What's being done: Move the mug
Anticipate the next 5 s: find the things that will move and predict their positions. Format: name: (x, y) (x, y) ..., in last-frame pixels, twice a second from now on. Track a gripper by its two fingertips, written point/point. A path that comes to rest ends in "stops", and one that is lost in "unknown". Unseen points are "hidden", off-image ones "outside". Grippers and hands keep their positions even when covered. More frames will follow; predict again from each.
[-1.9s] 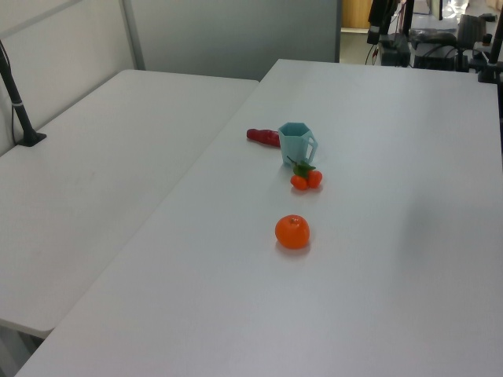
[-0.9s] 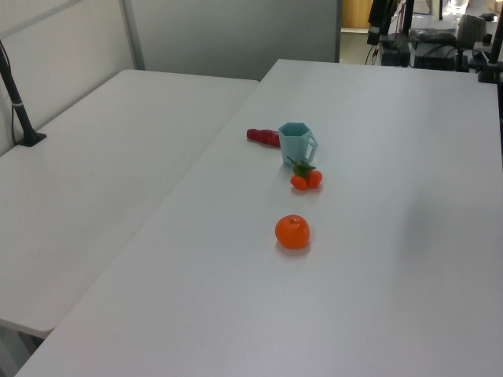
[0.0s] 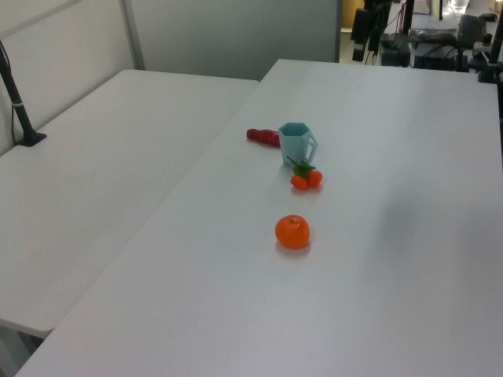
teal hexagonal mug: (297, 145) (297, 145) (297, 145) (297, 145) (297, 145) (297, 145) (296, 145) (294, 145) (290, 126) (301, 90) (336, 63)
gripper: (370, 53)/(356, 62) (351, 71)/(334, 83) (337, 100)/(319, 113) (328, 125)/(309, 140) (321, 139)/(303, 154) (317, 148)/(306, 157) (316, 150)/(309, 157) (314, 151)/(310, 156) (311, 134)/(306, 138) (320, 100)/(314, 103) (360, 69)/(356, 72)

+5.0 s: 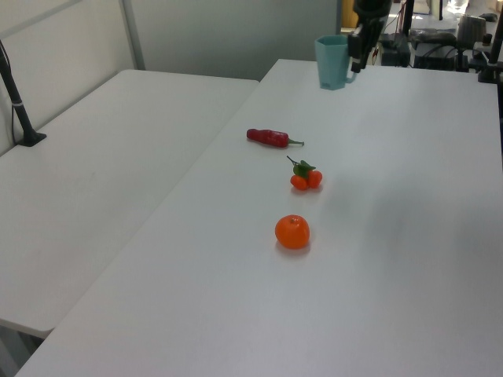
teal hexagonal mug: (335, 62) (378, 91) (397, 124) (397, 146) (395, 157) stops
gripper: (359, 69)/(354, 72) (404, 90)/(402, 94) (424, 122)/(424, 126) (421, 147)/(420, 152) (419, 158)/(418, 163) (417, 158)/(417, 163) (420, 159)/(418, 170) (420, 148)/(418, 167) (411, 80)/(406, 95) (413, 43)/(401, 54) (395, 44)/(385, 54)

